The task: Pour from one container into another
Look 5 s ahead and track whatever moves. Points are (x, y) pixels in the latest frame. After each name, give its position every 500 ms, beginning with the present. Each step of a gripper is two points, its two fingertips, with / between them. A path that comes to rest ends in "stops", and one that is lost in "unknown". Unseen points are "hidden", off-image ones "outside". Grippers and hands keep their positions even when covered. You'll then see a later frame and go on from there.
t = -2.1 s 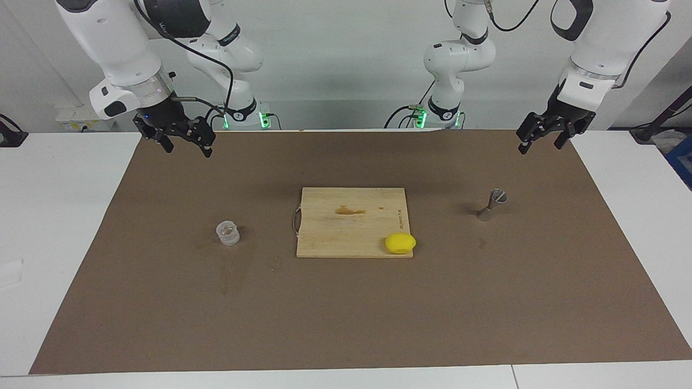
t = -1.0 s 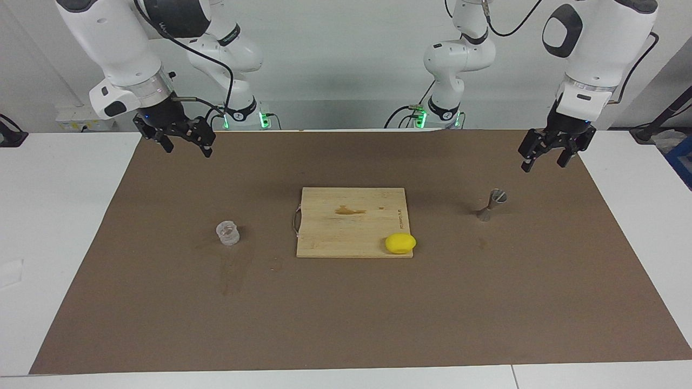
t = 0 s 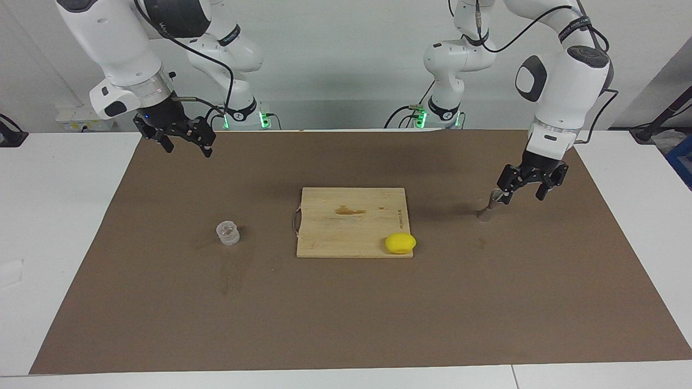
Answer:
robot's left gripper: (508, 201)/(539, 198) (489, 197)/(521, 195) (437, 183)/(470, 185) (434, 180)/(466, 183) (502, 176)/(527, 185) (521, 175)/(541, 196) (518, 181)/(534, 209) (503, 183)/(520, 210) (498, 182)/(513, 208) (494, 182)/(508, 207) (492, 183)/(506, 208)

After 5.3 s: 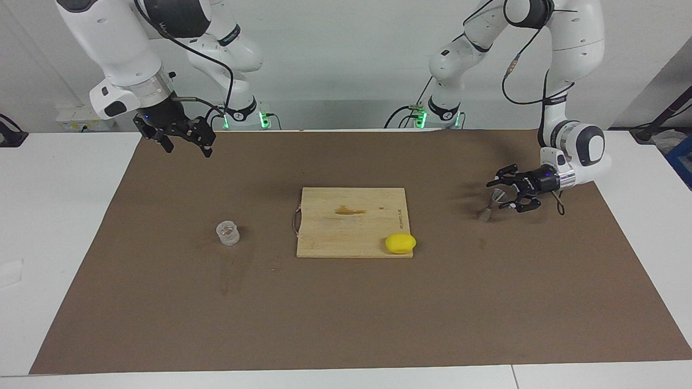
metal jigger: (493, 205) (492, 206) (487, 208) (448, 206) (407, 196) (386, 199) (366, 202) (348, 206) (351, 207) stops
robot's left gripper: (490, 186)/(502, 206) (490, 190)/(498, 203) (485, 192)/(493, 205) (450, 189)/(455, 204) (405, 180)/(409, 195) (367, 180)/(372, 195) (341, 183)/(348, 198) (340, 190)/(347, 203) (341, 191)/(349, 205) (344, 188)/(359, 212) (356, 195)/(373, 219)

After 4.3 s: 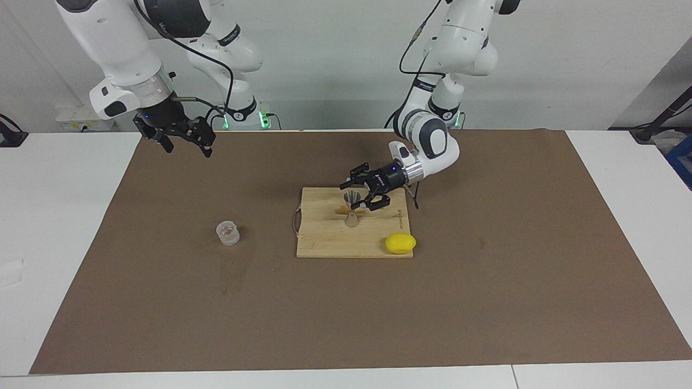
robot's left gripper: (342, 190)/(352, 208) (350, 192)/(366, 216) (368, 197)/(385, 221) (366, 192)/(382, 214) (391, 188)/(405, 209) (435, 184)/(441, 204) (485, 165)/(487, 189) (493, 141)/(504, 171) (501, 127)/(528, 152) (513, 139)/(545, 142) (515, 139)/(547, 139)
robot's right gripper: (172, 149)/(208, 154) (172, 149)/(208, 154) (172, 149)/(208, 154) (172, 149)/(208, 154) (172, 149)/(208, 154) (172, 149)/(208, 154) (172, 149)/(208, 154) (166, 150)/(202, 155) (166, 152)/(199, 158) (168, 164)/(198, 174) (175, 191)/(196, 208)

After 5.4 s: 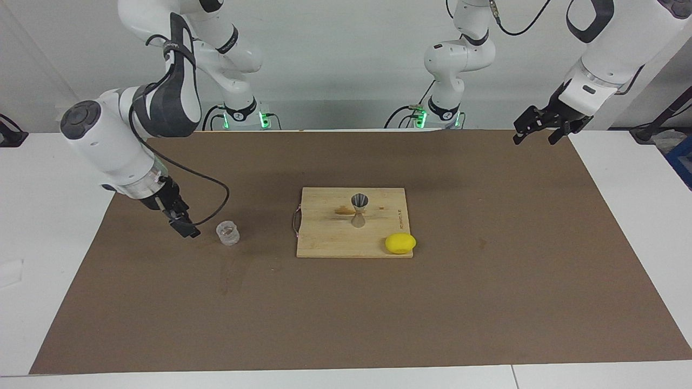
small clear glass: (228, 232) (228, 232) (228, 232) (228, 232) (228, 232) (228, 232) (230, 232) (241, 230) (276, 224) (308, 219) (332, 211)
robot's right gripper: (186, 211)/(196, 234) (201, 220)/(202, 245) (209, 224)/(206, 249) (215, 225)/(213, 249) (225, 223)/(222, 247) (228, 223)/(225, 245) (231, 228)/(229, 242) (241, 226)/(238, 240) (278, 221)/(274, 236) (310, 216)/(305, 231) (335, 207)/(332, 221)

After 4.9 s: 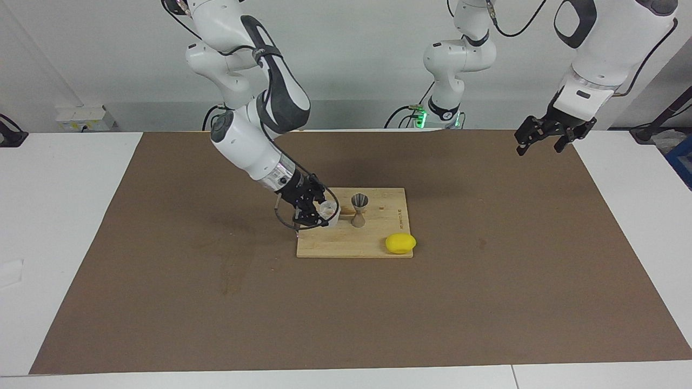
small clear glass: (329, 213) (340, 208) (345, 207) (345, 207) (343, 207) (343, 205) (341, 206) (335, 207) (304, 221) (270, 228) (235, 231)
robot's right gripper: (329, 210)/(326, 224) (339, 205)/(337, 219) (343, 202)/(343, 214) (343, 202)/(345, 214) (339, 203)/(343, 213) (340, 200)/(344, 211) (336, 202)/(338, 213) (335, 202)/(334, 215) (303, 218)/(299, 232) (270, 224)/(267, 239) (237, 227)/(234, 241)

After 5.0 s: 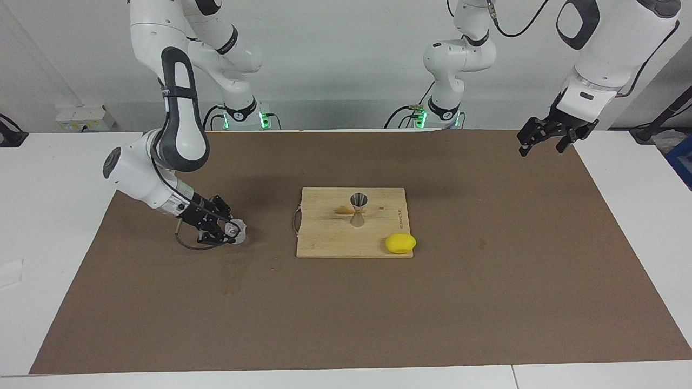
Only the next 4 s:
small clear glass: (235, 231) (224, 233) stops
robot's right gripper: (237, 227)/(234, 241) (225, 229)/(222, 243) (219, 226)/(213, 248) (219, 216)/(215, 240) (226, 209)/(242, 224) (201, 190)/(231, 198) (178, 160)/(214, 167) (175, 156)/(213, 159) (175, 156)/(213, 159)

